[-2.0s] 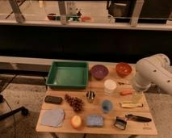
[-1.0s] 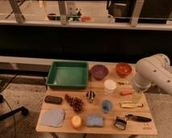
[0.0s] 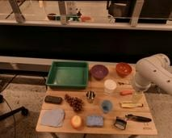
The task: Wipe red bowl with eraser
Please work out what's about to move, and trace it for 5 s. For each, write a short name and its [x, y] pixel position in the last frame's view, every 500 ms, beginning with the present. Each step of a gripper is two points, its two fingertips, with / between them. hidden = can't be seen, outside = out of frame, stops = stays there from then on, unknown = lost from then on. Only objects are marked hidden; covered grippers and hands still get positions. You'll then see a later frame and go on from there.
robot's right gripper: [134, 101]/[130, 82] [129, 103]/[123, 83] [112, 102]/[106, 83] [103, 103]/[96, 83] [102, 104]/[96, 84] [89, 106]/[83, 87] [72, 109]/[66, 90] [70, 110]/[63, 91] [66, 112]/[59, 94] [56, 113]/[49, 95] [56, 110]/[50, 93]

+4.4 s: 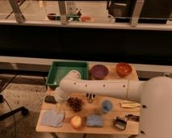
black rectangular eraser: [53, 100] [53, 100] [53, 100] [53, 100] [53, 100] [53, 100] [53, 100] [51, 100] [53, 99] [59, 96] [74, 89]
robot's right gripper: [57, 113]/[50, 95] [56, 110]/[49, 93] [55, 109]/[49, 93] [54, 107]/[48, 91] [55, 106]/[49, 90] [55, 106]/[50, 90] [55, 104]/[51, 92] [55, 103]/[51, 94] [56, 98]/[55, 95] [61, 94]/[60, 91] [78, 88]/[77, 85]

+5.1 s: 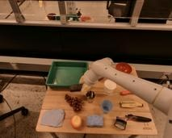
black rectangular eraser: [78, 88] [80, 86] [82, 84] [90, 78] [98, 72] [100, 71] [104, 70] [114, 67] [119, 65] [122, 65] [126, 67]
robot's right gripper: [81, 86]/[80, 83] [85, 84]/[85, 81] [85, 83]/[85, 81] [94, 76]/[94, 73] [104, 71]/[104, 68] [104, 71]/[104, 68] [106, 70]/[107, 67] [120, 68]/[121, 66] [123, 66]/[124, 64] [126, 66]/[127, 64] [129, 68]/[130, 66]

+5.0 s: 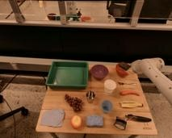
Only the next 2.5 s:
black rectangular eraser: [126, 67] [127, 68] [127, 66] [127, 64] [125, 65] [122, 65]
robot's right gripper: [129, 68]/[130, 66] [131, 69]/[133, 67] [132, 68]/[133, 66] [131, 66]/[133, 64] [128, 65]/[129, 63] [125, 66]/[127, 64]

